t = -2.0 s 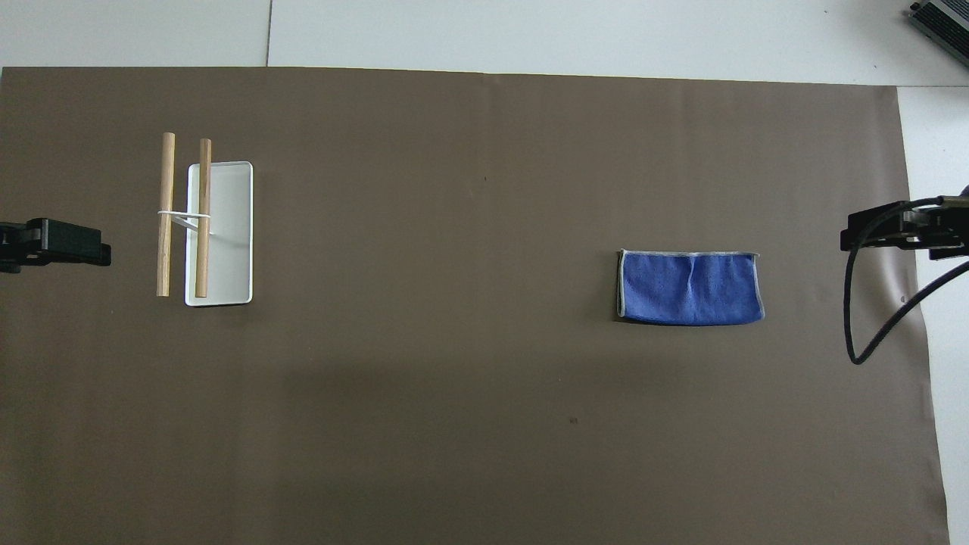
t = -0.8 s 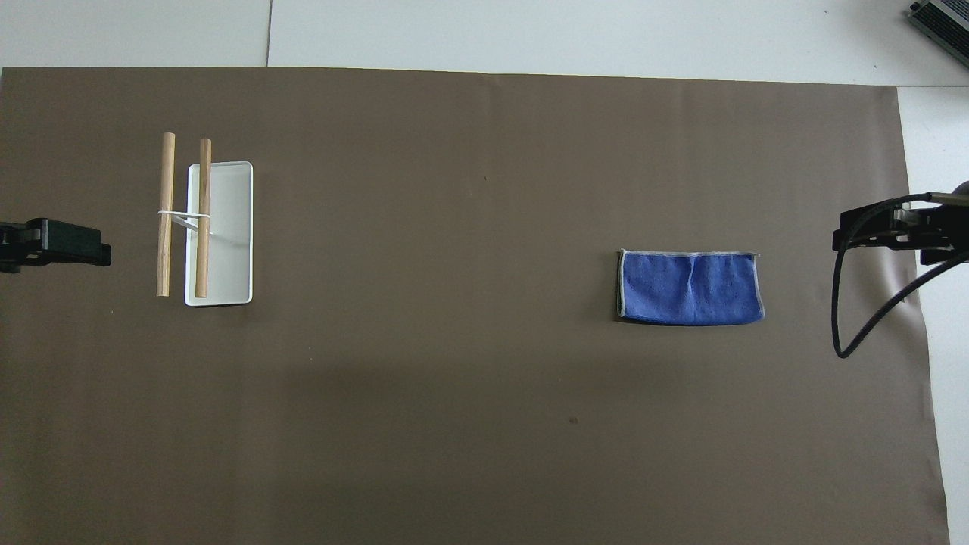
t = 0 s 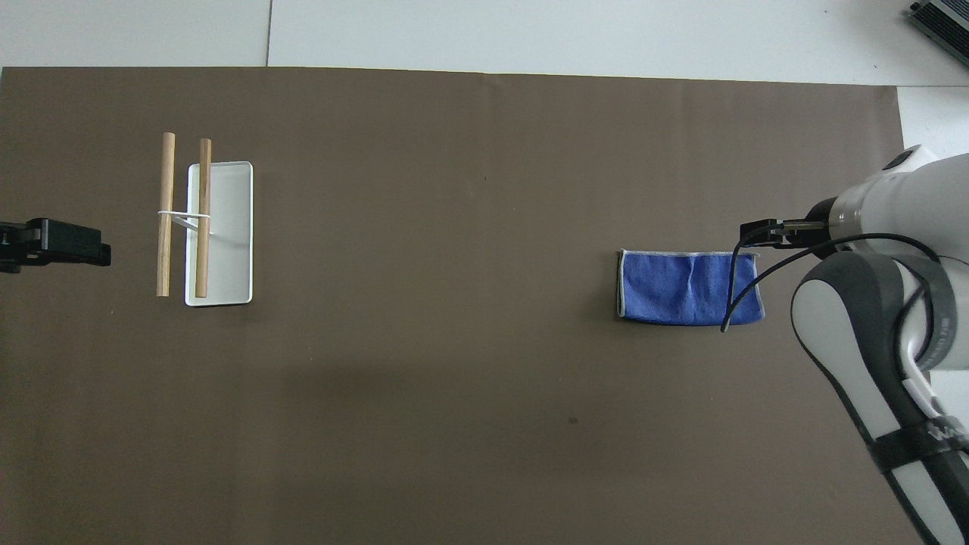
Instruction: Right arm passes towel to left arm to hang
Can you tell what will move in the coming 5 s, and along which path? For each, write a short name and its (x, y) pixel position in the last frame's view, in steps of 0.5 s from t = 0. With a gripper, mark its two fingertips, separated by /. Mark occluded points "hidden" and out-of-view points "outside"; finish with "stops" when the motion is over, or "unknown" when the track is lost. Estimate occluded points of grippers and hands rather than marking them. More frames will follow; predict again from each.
blue towel: (690, 288) (690, 288) (690, 288) (690, 287) (684, 277) (655, 263) (582, 240) (469, 236) (394, 234) (374, 233) (309, 244)
robot's left gripper: (100, 254)/(15, 262) (100, 254)/(15, 262) (100, 254)/(15, 262) (100, 254)/(15, 262) (100, 254)/(15, 262) (100, 254)/(15, 262) (108, 232)/(29, 261) (135, 216)/(75, 266) (164, 198)/(135, 268) (205, 201)/(199, 274) (239, 196)/(242, 270)
robot's right gripper: (809, 241)/(746, 239) (745, 254)/(692, 256) (729, 269)/(680, 274) (723, 279)/(681, 286) (702, 276)/(698, 276) (686, 249)/(684, 250) (600, 230)/(598, 229) (484, 222)/(483, 220) (417, 220)/(417, 217) (367, 224)/(367, 221) (335, 228)/(336, 225)

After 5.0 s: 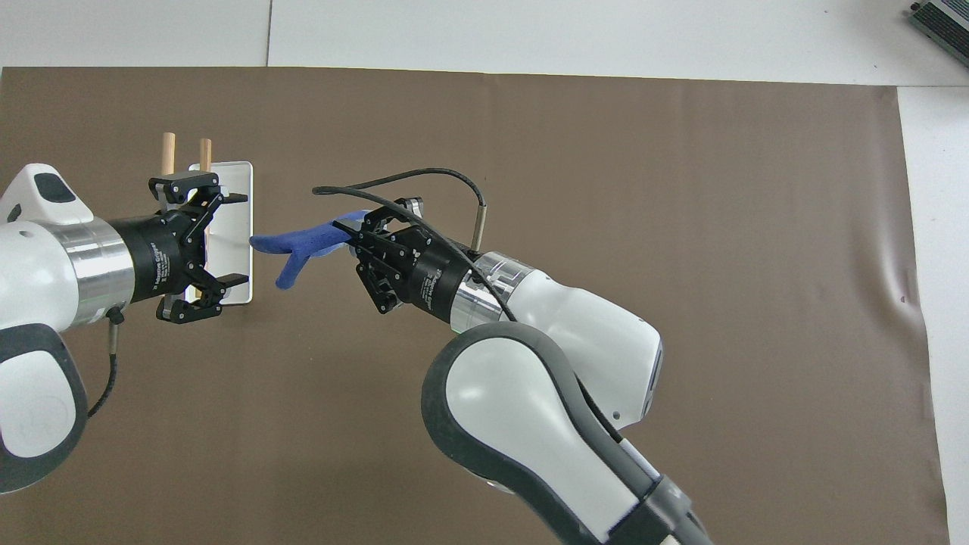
blue towel: (309, 244) (303, 244) (295, 240) (299, 235) (303, 233) (299, 234) (287, 237) (290, 249) (270, 235) (251, 207) (203, 206)
robot's left gripper: (238, 197)/(241, 271) (254, 179)/(263, 251) (267, 185)/(270, 235) (271, 195)/(270, 224) (272, 210)/(272, 211) (272, 210)/(272, 211) (270, 210)/(270, 211) (268, 211)/(267, 212) (245, 192)/(244, 194) (216, 151)/(215, 152) (150, 165)/(150, 167)
robot's right gripper: (336, 228)/(336, 225) (325, 226)/(325, 223) (325, 225)/(325, 222) (330, 221)/(330, 218) (330, 220)/(331, 217) (342, 231)/(343, 193) (430, 212)/(396, 167) (583, 169)/(531, 155) (700, 164)/(639, 163) (821, 180)/(746, 173) (936, 232)/(851, 215)

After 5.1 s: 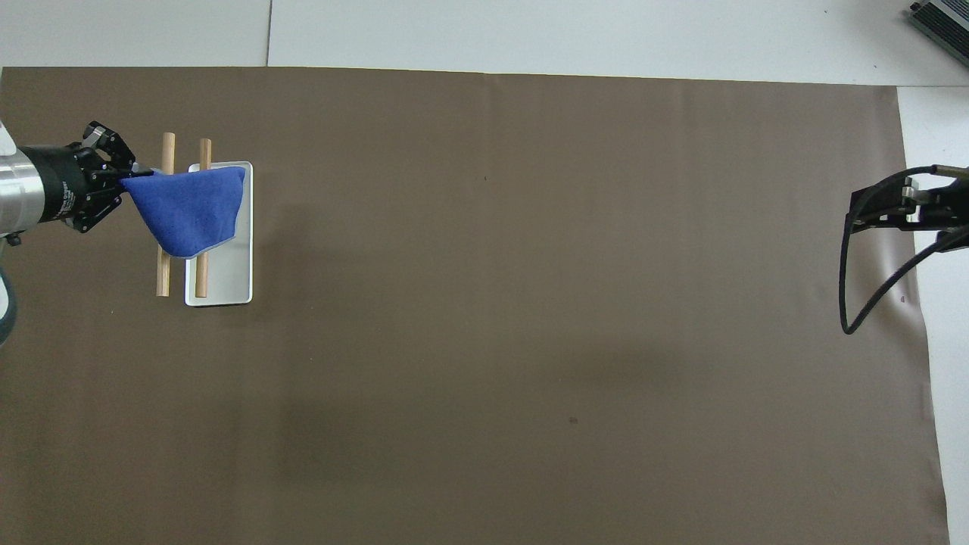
blue towel: (189, 209) (174, 207) (161, 207) (155, 208) (167, 208) (173, 207) (176, 208) (194, 215) stops
robot's left gripper: (139, 172)/(139, 174) (110, 181)/(110, 183) (73, 184)/(73, 186) (73, 184)/(72, 186) (92, 176)/(91, 178) (97, 175)/(96, 176) (96, 167)/(92, 183) (96, 155)/(87, 194) (101, 158)/(85, 195) (102, 180)/(69, 206) (88, 218)/(44, 235)
robot's right gripper: (936, 244)/(850, 227) (923, 257)/(838, 241) (937, 255)/(851, 238) (916, 261)/(834, 243) (907, 262)/(826, 245) stops

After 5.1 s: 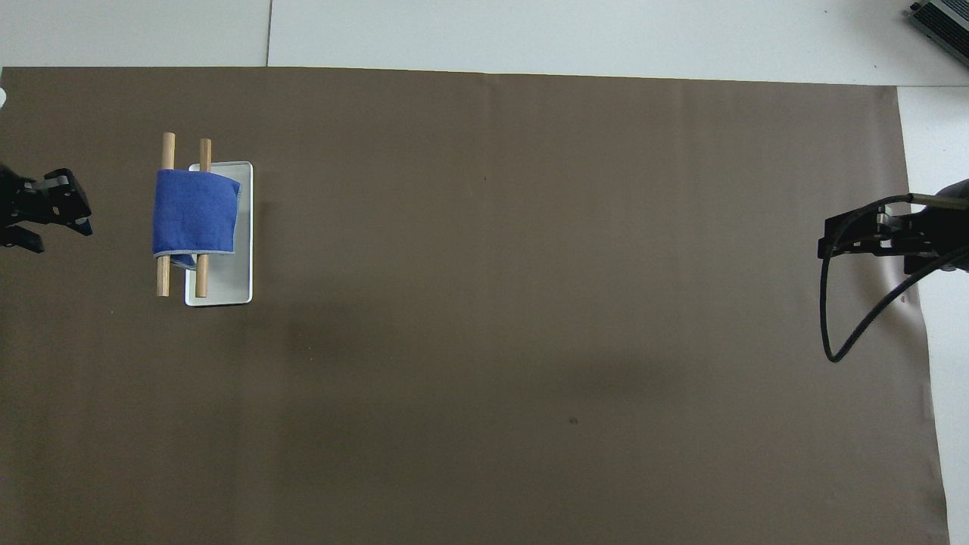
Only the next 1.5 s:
robot's left gripper: (82, 226)/(37, 242) (80, 257)/(25, 269) (92, 260)/(21, 275) (119, 266)/(35, 282)

